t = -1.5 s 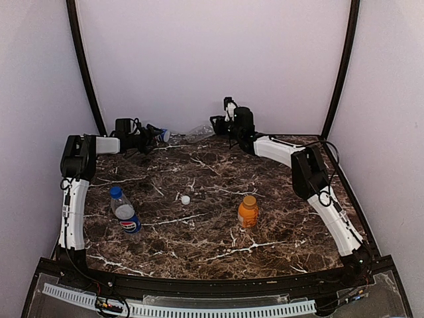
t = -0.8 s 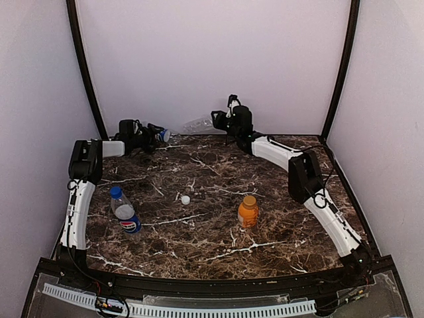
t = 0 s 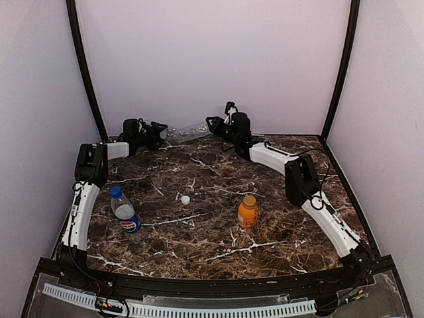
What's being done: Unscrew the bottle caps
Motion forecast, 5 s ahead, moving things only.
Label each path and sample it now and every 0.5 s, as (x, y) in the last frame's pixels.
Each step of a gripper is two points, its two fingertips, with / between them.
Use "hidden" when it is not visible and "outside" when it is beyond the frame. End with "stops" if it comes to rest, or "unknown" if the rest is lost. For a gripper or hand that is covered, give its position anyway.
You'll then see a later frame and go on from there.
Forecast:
large Pepsi bottle: (163, 134) (163, 131) (164, 128) (163, 127) (161, 130) (155, 132) (146, 122) (138, 97) (142, 94) (149, 100) (152, 106)
clear unlabeled bottle: (194, 132) (194, 135) (194, 138) (194, 138) (198, 135) (203, 134) (211, 129) (224, 120) (237, 134) (245, 152) (245, 169)
blue bottle cap: hidden hidden hidden hidden hidden hidden (124, 110) (117, 76) (126, 63) (136, 61) (140, 66)
robot's left gripper: (164, 141)/(168, 127) (166, 139)/(168, 127) (166, 137)/(165, 123) (164, 133)/(162, 121) (163, 132)/(161, 124) (159, 140)/(158, 132) (152, 127)/(154, 119) (138, 101)/(144, 96) (142, 101)/(152, 99) (149, 106)/(160, 106) (151, 115)/(162, 116)
robot's right gripper: (208, 119)/(212, 121) (208, 122)/(212, 124) (209, 129)/(213, 131) (209, 129)/(213, 131) (211, 127)/(215, 129) (219, 115)/(224, 117) (224, 121)/(229, 122) (238, 98)/(244, 98) (243, 111)/(250, 109) (241, 128)/(248, 125) (238, 148)/(244, 144)

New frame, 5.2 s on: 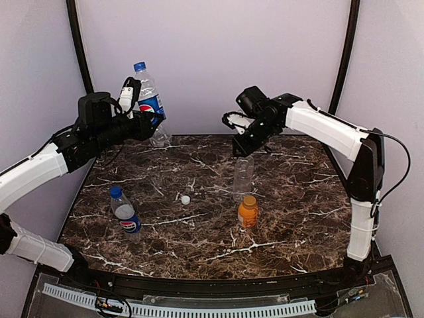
large Pepsi bottle: (151, 106) (151, 107) (151, 107) (151, 107) (153, 108) (169, 118) (190, 133) (200, 142) (204, 137) (207, 137) (211, 146)
blue bottle cap: (140, 66) (140, 67) (140, 68) (140, 68) (142, 68) (162, 76) (187, 87) (200, 92) (199, 87) (201, 86) (202, 96)
robot's left gripper: (151, 115)/(162, 117) (151, 116)/(162, 117) (151, 116)/(162, 118) (151, 116)/(162, 118) (153, 117)/(163, 118) (167, 125)/(176, 128) (194, 146)/(198, 152) (204, 152)/(205, 158) (209, 149)/(210, 154) (212, 147)/(213, 152) (207, 150)/(212, 161)
robot's right gripper: (235, 154)/(241, 150) (233, 156)/(239, 152) (233, 156)/(239, 152) (234, 157)/(242, 152) (231, 158)/(245, 150) (224, 134)/(240, 124) (214, 122)/(224, 112) (206, 130)/(211, 123) (201, 132)/(203, 127) (197, 133)/(198, 130) (200, 132)/(201, 130)

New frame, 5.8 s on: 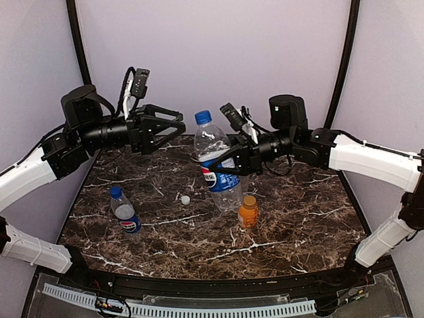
large Pepsi bottle: (218, 165) (214, 178) (211, 180) (205, 174) (202, 186) (204, 192) (205, 191) (203, 179) (204, 185) (207, 192) (207, 195)
blue bottle cap: (203, 117) (195, 133) (191, 135) (187, 132) (179, 147) (180, 151) (181, 149) (181, 139) (181, 147) (184, 153) (183, 156)
robot's left gripper: (182, 117)/(184, 127) (196, 129)/(197, 135) (197, 129)/(197, 132) (187, 128)/(193, 127) (171, 121)/(182, 129) (186, 139)/(185, 152) (188, 145)/(187, 153) (184, 132)/(188, 133) (174, 130)/(186, 134) (180, 139)/(180, 151) (189, 147)/(187, 154)
robot's right gripper: (209, 168)/(207, 162) (203, 186)/(201, 181) (201, 182)/(200, 176) (194, 173)/(198, 167) (191, 190)/(192, 183) (195, 199)/(192, 193) (195, 198)/(193, 193) (192, 177)/(194, 172) (194, 186)/(195, 181) (198, 199)/(196, 195) (198, 201)/(196, 197)

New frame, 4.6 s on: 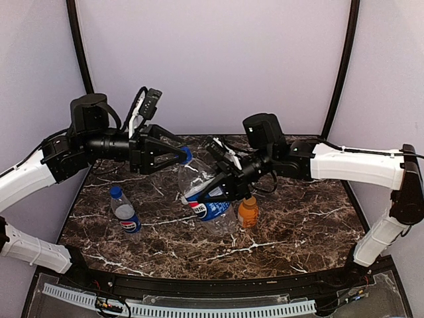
large Pepsi bottle: (207, 194) (207, 195) (206, 184) (206, 181) (207, 191) (209, 196) (208, 193) (207, 181) (210, 176) (212, 186) (211, 195)
blue bottle cap: (184, 154) (183, 157) (183, 147) (184, 145) (184, 155) (186, 157) (185, 154) (186, 143) (189, 138) (192, 146) (190, 154)
robot's left gripper: (186, 144)/(185, 155) (189, 148)/(187, 154) (188, 141)/(191, 143) (184, 137)/(195, 137) (178, 133)/(178, 147) (190, 145)/(186, 157) (190, 149)/(188, 154) (189, 134)/(193, 134) (185, 131)/(196, 127) (183, 129)/(180, 139) (198, 141)/(191, 150)
robot's right gripper: (198, 199)/(196, 196) (198, 201)/(196, 197) (196, 186)/(196, 183) (197, 179)/(199, 176) (198, 199)/(197, 196) (199, 201)/(198, 198) (198, 200)/(196, 198) (197, 178)/(199, 176) (199, 175)/(201, 172) (204, 189)/(203, 186) (202, 199)/(201, 196)

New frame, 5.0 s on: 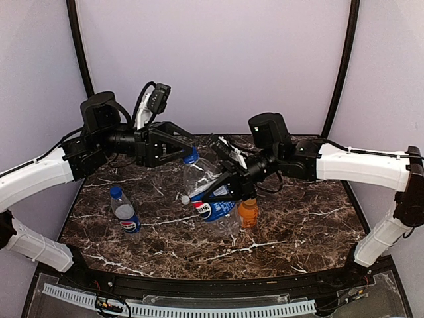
large Pepsi bottle: (211, 195) (210, 195) (209, 191) (208, 186) (211, 179) (214, 183) (214, 192) (214, 194) (213, 191) (212, 181) (213, 177)
blue bottle cap: (190, 155) (188, 155) (186, 151) (187, 144) (192, 140) (195, 144) (193, 152) (191, 155) (191, 153) (192, 144) (194, 140)
robot's left gripper: (198, 142)/(191, 150) (198, 145)/(194, 150) (200, 143)/(196, 149) (198, 140)/(198, 143) (196, 136)/(200, 137) (191, 134)/(201, 140) (197, 142)/(194, 155) (204, 148)/(200, 156) (202, 146)/(200, 151) (193, 132)/(198, 133) (193, 133)/(202, 134)
robot's right gripper: (202, 199)/(201, 196) (200, 199)/(199, 196) (199, 193)/(198, 191) (198, 190)/(198, 187) (202, 180)/(203, 177) (205, 179)/(206, 176) (205, 196)/(204, 194) (205, 199)/(204, 196) (205, 199)/(203, 197) (203, 176)/(204, 174) (206, 174)/(207, 171)

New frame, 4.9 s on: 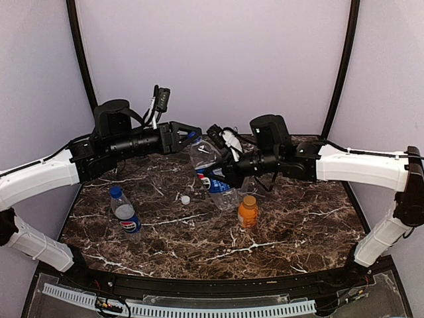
large Pepsi bottle: (213, 173) (213, 189) (215, 193) (213, 192) (212, 180) (212, 183) (212, 190) (211, 194) (211, 192) stops
blue bottle cap: (194, 136) (192, 153) (192, 156) (191, 155) (190, 144) (189, 148) (189, 154) (189, 157) (188, 155) (190, 153) (192, 152)
robot's left gripper: (193, 132)/(200, 132) (192, 131)/(197, 140) (200, 144)/(196, 153) (200, 148)/(197, 153) (192, 135)/(196, 134) (188, 132)/(196, 133) (188, 134)/(186, 147) (196, 147)/(192, 155) (193, 136)/(195, 138) (191, 133)/(198, 133) (185, 126)/(192, 135)
robot's right gripper: (205, 173)/(206, 171) (204, 190)/(204, 187) (206, 197)/(204, 195) (205, 197)/(204, 194) (204, 176)/(205, 174) (204, 180)/(205, 177) (203, 197)/(202, 194) (202, 200)/(201, 197) (201, 183)/(201, 181) (204, 177)/(205, 174) (202, 187)/(202, 184)

